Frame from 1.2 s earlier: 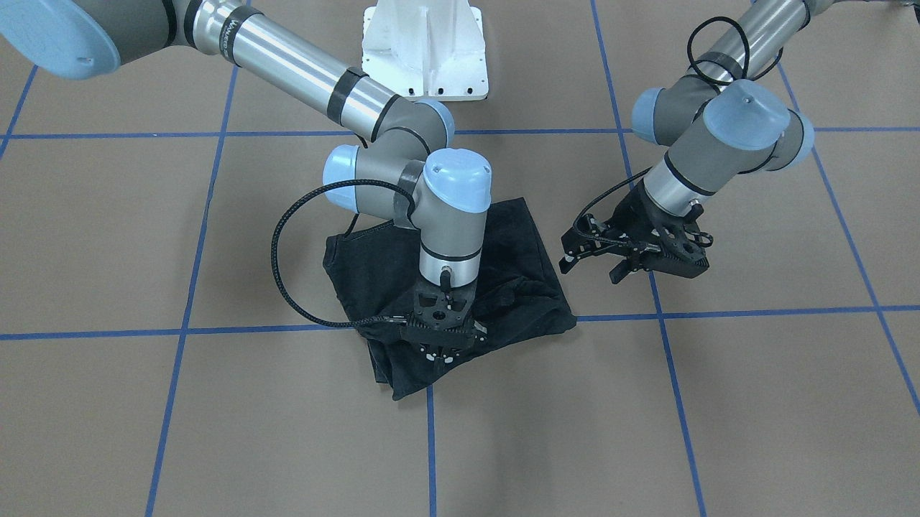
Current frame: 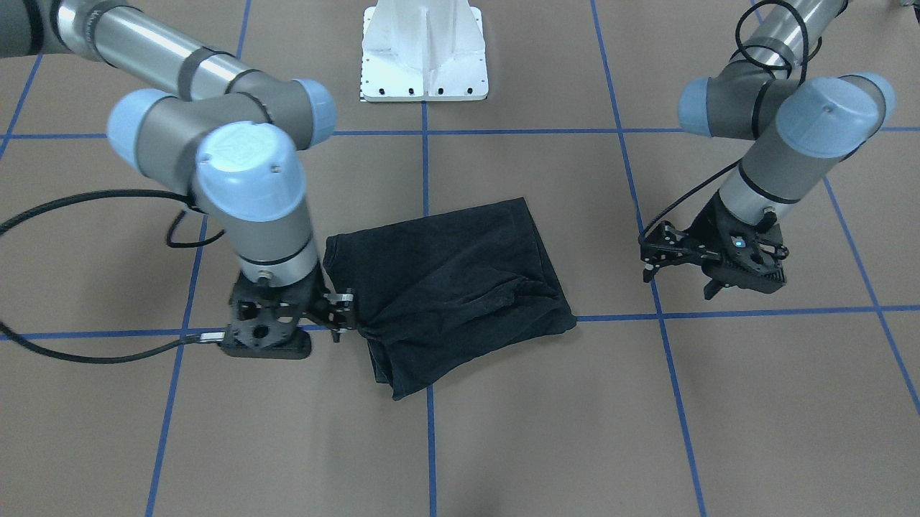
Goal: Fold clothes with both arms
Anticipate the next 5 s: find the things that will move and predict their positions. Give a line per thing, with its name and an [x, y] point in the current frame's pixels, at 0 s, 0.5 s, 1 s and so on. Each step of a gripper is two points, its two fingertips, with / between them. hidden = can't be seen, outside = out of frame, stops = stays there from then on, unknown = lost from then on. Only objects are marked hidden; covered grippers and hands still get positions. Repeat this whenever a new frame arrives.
robot's left gripper: [704, 296]/[648, 280] [847, 293]/[783, 277] outside/[874, 252] outside outside outside outside/[919, 206] outside outside outside outside
robot's right gripper: [335, 336]/[280, 334] [148, 325]/[78, 332] outside outside outside outside outside stops

